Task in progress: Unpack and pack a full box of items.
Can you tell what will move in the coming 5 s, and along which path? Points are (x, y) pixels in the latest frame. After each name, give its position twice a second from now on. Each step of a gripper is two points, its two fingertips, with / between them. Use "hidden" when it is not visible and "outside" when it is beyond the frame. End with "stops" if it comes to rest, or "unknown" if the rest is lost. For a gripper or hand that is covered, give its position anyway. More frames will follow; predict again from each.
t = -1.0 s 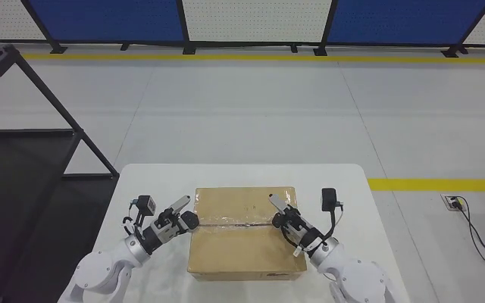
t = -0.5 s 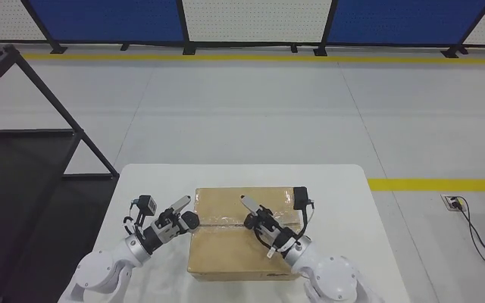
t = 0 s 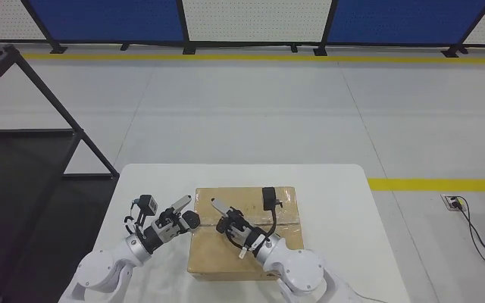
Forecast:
robot's left gripper: (197, 219)/(188, 196) (196, 219)/(186, 196) (194, 220)/(185, 197) (197, 220)/(188, 197) (185, 213)/(169, 191) (168, 211)/(146, 190) (162, 212)/(138, 191) (157, 215)/(129, 196) (141, 221)/(108, 208) (147, 223)/(112, 211) (149, 222)/(115, 209)
robot's right gripper: (214, 197)/(222, 220) (210, 199)/(218, 222) (209, 195)/(220, 220) (235, 193)/(241, 219) (260, 191)/(260, 219) (290, 188)/(283, 216) (315, 189)/(300, 215) (264, 191)/(262, 217) (235, 195)/(237, 221) (187, 192)/(198, 220) (201, 194)/(210, 221)

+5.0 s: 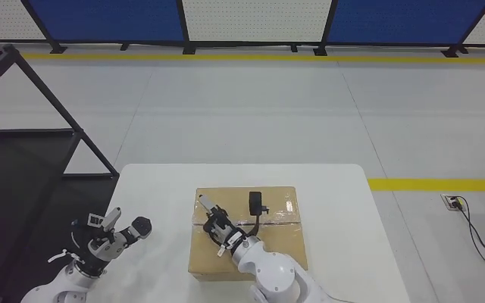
robot's left gripper: (149, 222)/(115, 209) (150, 222)/(116, 209) (151, 222)/(118, 209) (151, 222)/(118, 209) (153, 221)/(121, 208) (153, 221)/(120, 208) (157, 220)/(125, 206) (155, 220)/(123, 207) (163, 221)/(134, 208) (215, 225)/(205, 212) (227, 218)/(229, 201)
robot's right gripper: (201, 194)/(210, 221) (233, 191)/(236, 221) (262, 191)/(257, 220) (289, 188)/(279, 217) (317, 193)/(298, 219) (262, 191)/(257, 218) (282, 198)/(273, 225) (305, 194)/(293, 221) (288, 197)/(277, 222) (313, 205)/(293, 225) (332, 223)/(306, 238)

